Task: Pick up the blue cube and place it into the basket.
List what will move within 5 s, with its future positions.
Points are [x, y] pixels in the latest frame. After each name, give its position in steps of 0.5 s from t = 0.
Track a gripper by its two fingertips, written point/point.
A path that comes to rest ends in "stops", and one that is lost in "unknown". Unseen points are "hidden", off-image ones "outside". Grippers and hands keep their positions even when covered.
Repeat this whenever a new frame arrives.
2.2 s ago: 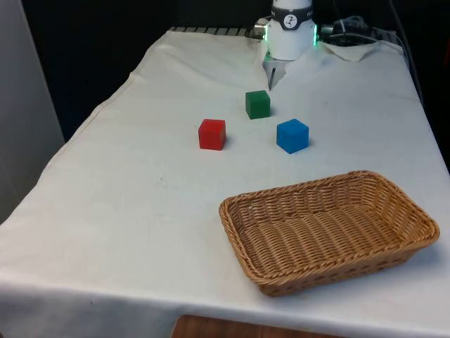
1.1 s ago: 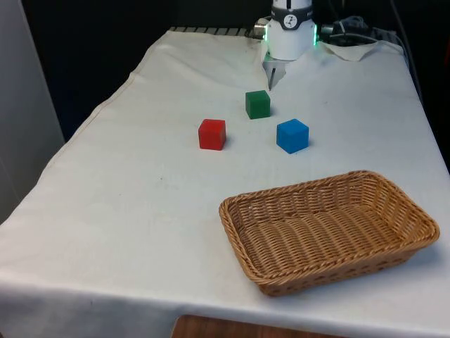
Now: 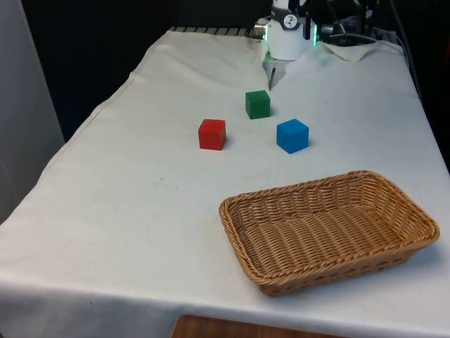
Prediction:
black two-finger gripper: [307, 38]/[361, 30] [308, 48]/[359, 39] [309, 58]/[356, 47] [300, 76]/[344, 65] [293, 88]/[333, 77] [291, 93]/[330, 81] [291, 102]/[328, 90] [290, 116]/[325, 103] [287, 125]/[321, 111] [282, 129]/[316, 116] [279, 134]/[313, 121]

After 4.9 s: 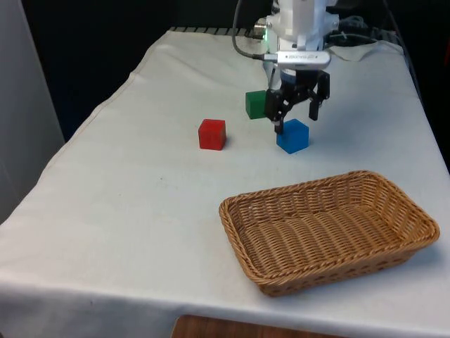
blue cube: [292, 136] [292, 136] [292, 136] [292, 136] [291, 136] [290, 136] [289, 137] [289, 118] [290, 103] [298, 102] [308, 106]
black two-finger gripper: [279, 133]/[313, 120] [278, 140]/[312, 126] [274, 146]/[309, 132] [271, 147]/[306, 133] [272, 146]/[303, 133] [274, 145]/[301, 133] [276, 144]/[298, 133] [276, 126]/[300, 115] [277, 112]/[303, 100] [284, 112]/[311, 99] [292, 118]/[321, 104]

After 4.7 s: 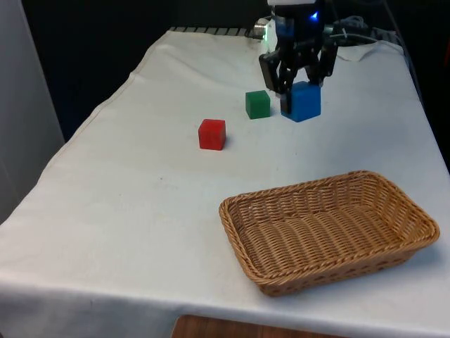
blue cube: [301, 101] [313, 109] [325, 113] [335, 124] [340, 149] [347, 172] [354, 195] [359, 214] [360, 227] [361, 235] [361, 235]
black two-finger gripper: [286, 113]/[314, 99] [297, 121]/[326, 107] [308, 125]/[338, 110] [317, 137]/[349, 122] [323, 161]/[356, 146] [329, 183]/[363, 169] [336, 206]/[370, 193] [337, 222]/[375, 210] [329, 229]/[379, 218] [325, 233]/[382, 222] [328, 209]/[388, 199]

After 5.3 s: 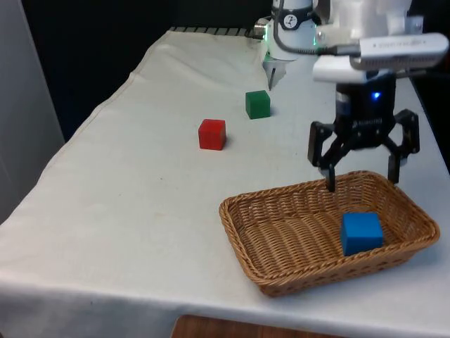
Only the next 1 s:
black two-finger gripper: [330, 191]/[393, 182] [325, 160]/[389, 152] [320, 129]/[385, 121]

